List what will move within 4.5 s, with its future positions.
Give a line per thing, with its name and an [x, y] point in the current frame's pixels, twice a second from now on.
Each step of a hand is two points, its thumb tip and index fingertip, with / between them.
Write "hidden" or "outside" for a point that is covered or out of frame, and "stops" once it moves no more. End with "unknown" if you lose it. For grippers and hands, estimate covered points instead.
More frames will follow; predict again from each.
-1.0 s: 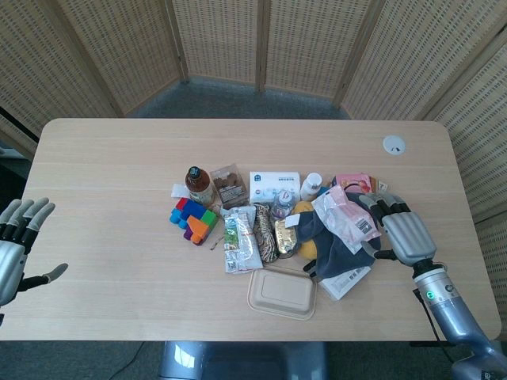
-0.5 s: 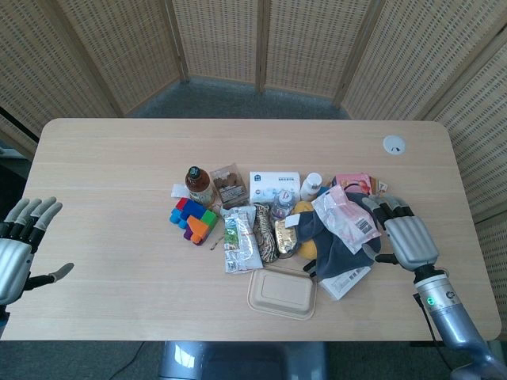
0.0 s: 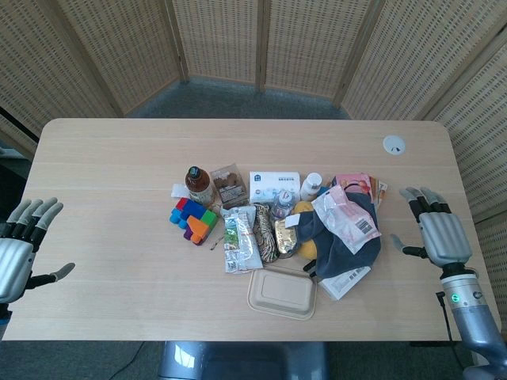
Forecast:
pink and white plastic pouch: [345, 218] [345, 218] [345, 218] [345, 218] [345, 218] [344, 217] [348, 213] [356, 207] [374, 202] [383, 196]
dark blue cloth: [339, 234] [339, 234] [339, 234] [339, 234] [339, 234] [339, 234] [343, 233] [348, 231] stops
right robot hand: [392, 235]/[400, 191] [403, 240]/[415, 194] [379, 248]/[393, 201] [353, 250]/[363, 200] [344, 244]/[353, 196] [342, 239]/[352, 192] [350, 234]/[356, 187] [358, 228]/[362, 178] [361, 220]/[368, 169] [362, 209]/[371, 154]

